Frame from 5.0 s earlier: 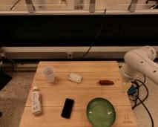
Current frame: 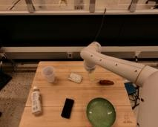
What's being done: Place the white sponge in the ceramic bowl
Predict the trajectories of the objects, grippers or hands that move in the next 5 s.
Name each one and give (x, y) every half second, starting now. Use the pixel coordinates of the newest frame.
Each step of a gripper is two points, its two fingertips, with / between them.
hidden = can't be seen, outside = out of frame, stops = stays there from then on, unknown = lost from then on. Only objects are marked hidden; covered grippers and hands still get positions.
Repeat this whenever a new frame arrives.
robot's right gripper: (91, 81)/(85, 68) (90, 83)/(83, 70) (89, 84)/(82, 72) (89, 84)/(81, 73) (89, 84)/(81, 73) (89, 84)/(81, 74) (89, 84)/(80, 74) (90, 84)/(81, 74) (90, 84)/(81, 75) stops

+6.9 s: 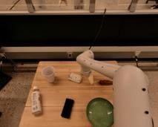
robot's right gripper: (91, 84)/(82, 75) (89, 80)/(80, 72) (88, 73)/(77, 64) (86, 74)/(76, 65) (81, 80)/(73, 69) (80, 81)/(74, 69) (80, 82)/(76, 71) (80, 84)/(76, 73) (78, 84)/(75, 75) (76, 81)/(75, 78) (78, 81)/(77, 78)

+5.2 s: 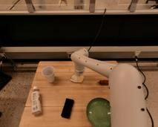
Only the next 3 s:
white sponge: (77, 78) (80, 79) (83, 80) (86, 80) (90, 84) (94, 88) (96, 90)
robot's right gripper: (79, 81)/(78, 79) (82, 81)/(81, 80) (85, 81)/(85, 80) (89, 82)/(89, 81) (92, 85)/(91, 84) (95, 88)/(95, 87) (99, 92)/(99, 91)

